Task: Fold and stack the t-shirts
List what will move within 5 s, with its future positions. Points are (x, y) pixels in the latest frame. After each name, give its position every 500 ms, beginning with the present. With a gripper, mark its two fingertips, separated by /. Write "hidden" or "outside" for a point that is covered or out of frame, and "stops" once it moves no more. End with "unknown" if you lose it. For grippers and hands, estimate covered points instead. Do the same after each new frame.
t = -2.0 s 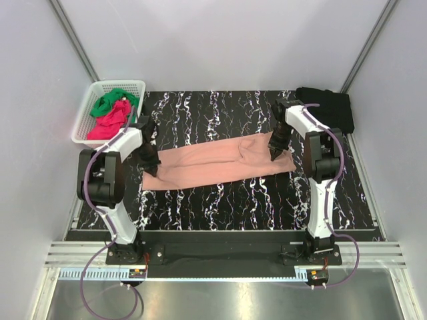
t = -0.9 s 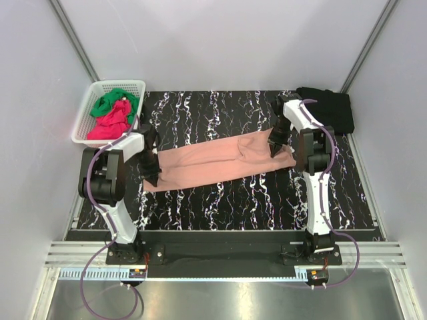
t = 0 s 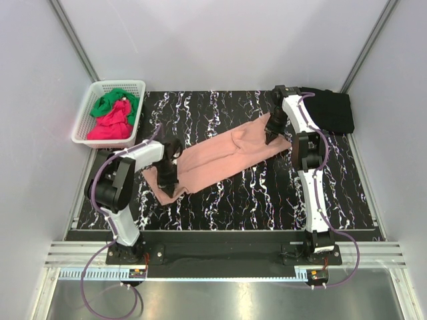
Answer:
robot's left gripper: (172, 196)/(172, 196) (182, 206)/(182, 206) (196, 214)/(196, 214) (198, 214)/(198, 214) (199, 205)/(203, 205) (180, 180)/(187, 180) (175, 189)/(182, 189) (175, 196)/(181, 196) (178, 198)/(179, 198) (179, 202)/(179, 202) (183, 205)/(183, 205)
robot's right gripper: (267, 144)/(267, 144) (267, 140)/(267, 140) (265, 138)/(265, 138) (257, 138)/(257, 138) (256, 130)/(257, 130) (258, 142)/(263, 144) (256, 138)/(256, 138) (259, 139)/(259, 139) (259, 140)/(259, 140) (258, 141)/(258, 141) (245, 134)/(245, 134)

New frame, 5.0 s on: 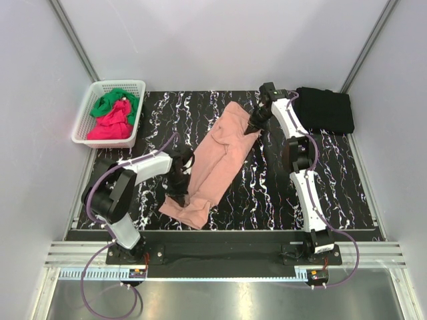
robot's left gripper: (183, 205)/(183, 205) (192, 205)/(192, 205) (199, 206)/(199, 206) (189, 189)/(195, 190) (181, 191)/(187, 191) (177, 201)/(182, 201) (179, 202)/(183, 202) (181, 210)/(181, 210) (187, 215)/(187, 215) (197, 222)/(197, 222) (210, 224)/(210, 224)
robot's right gripper: (245, 134)/(245, 134) (236, 127)/(236, 127) (233, 123)/(233, 123) (238, 133)/(238, 133) (247, 135)/(248, 135) (252, 137)/(253, 138) (250, 131)/(252, 131) (249, 131)/(250, 132) (249, 130)/(249, 130) (247, 127)/(247, 127) (246, 126)/(246, 126)

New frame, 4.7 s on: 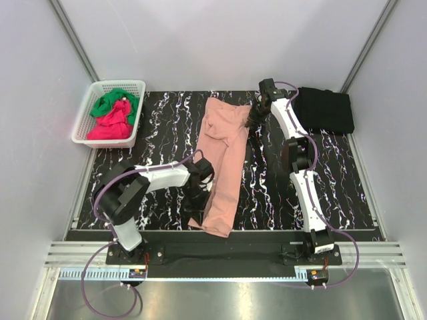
robot's left gripper: (202, 224)/(202, 224) (217, 226)/(217, 226) (211, 226)/(211, 227) (192, 178)/(198, 178) (206, 133)/(210, 132) (209, 116)/(212, 114) (208, 110)/(210, 108) (199, 113)/(202, 111) (195, 119)/(199, 118) (205, 131)/(209, 129) (205, 131)/(208, 129)
robot's right gripper: (246, 127)/(246, 127) (245, 126)/(246, 126) (246, 125)/(248, 126) (246, 112)/(247, 113) (241, 131)/(243, 131) (242, 113)/(243, 113) (249, 102)/(250, 104) (250, 111)/(252, 112) (247, 118)/(250, 120) (240, 125)/(244, 127) (244, 127)/(244, 127)

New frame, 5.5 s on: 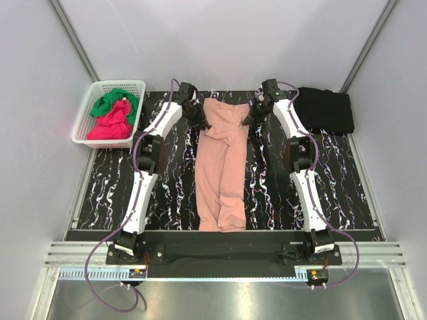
robot's left gripper: (206, 129)/(209, 128) (204, 130)/(210, 127) (200, 130)/(204, 127) (206, 130)/(208, 129) (209, 129)/(209, 129) (209, 131)/(212, 130) (187, 152)/(193, 149) (180, 187)/(188, 184) (180, 219)/(190, 214) (181, 226)/(191, 221) (187, 224)/(197, 218)
robot's right gripper: (243, 124)/(243, 124) (242, 120)/(244, 121) (242, 116)/(243, 117) (241, 126)/(241, 126) (240, 123)/(240, 123) (239, 122)/(241, 123) (247, 135)/(248, 136) (251, 187)/(254, 189) (256, 215)/(259, 217) (250, 226)/(254, 229) (247, 230)/(252, 234)

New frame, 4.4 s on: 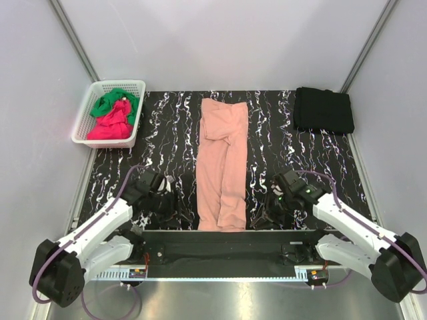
robot's left gripper: (181, 225)/(191, 220) (186, 225)/(196, 220) (192, 228)/(201, 221) (192, 231)/(201, 224) (194, 233)/(203, 226) (198, 230)/(206, 224) (201, 232)/(209, 227) (207, 232)/(214, 227) (208, 233)/(208, 233) (204, 235)/(208, 232) (206, 232)/(214, 228)
robot's right gripper: (251, 225)/(255, 228) (247, 230)/(252, 233) (246, 231)/(251, 236) (239, 225)/(245, 230) (239, 229)/(245, 234) (234, 226)/(239, 231) (234, 226)/(239, 231) (231, 225)/(235, 228) (234, 226)/(234, 226) (239, 229)/(240, 229) (235, 229)/(238, 232)

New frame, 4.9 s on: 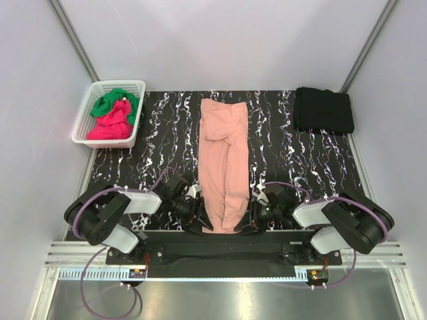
salmon pink t-shirt: (223, 167) (223, 167) (224, 167) (226, 167) (226, 159) (225, 153) (225, 149) (225, 148) (225, 146) stops
robot's left gripper: (205, 233)/(213, 228) (211, 229)/(213, 227) (208, 229)/(208, 229) (207, 227)/(207, 227) (212, 207)/(212, 207) (209, 202)/(209, 202) (207, 186)/(207, 186) (207, 174)/(207, 174) (206, 162)/(206, 162) (206, 157)/(206, 157) (205, 156)/(205, 156)
robot's right gripper: (235, 229)/(238, 232) (237, 230)/(237, 230) (240, 229)/(240, 229) (243, 229)/(243, 229) (240, 219)/(240, 219) (241, 202)/(241, 202) (241, 188)/(241, 188) (239, 177)/(239, 177) (237, 164)/(237, 164) (237, 159)/(237, 159) (235, 157)/(235, 157)

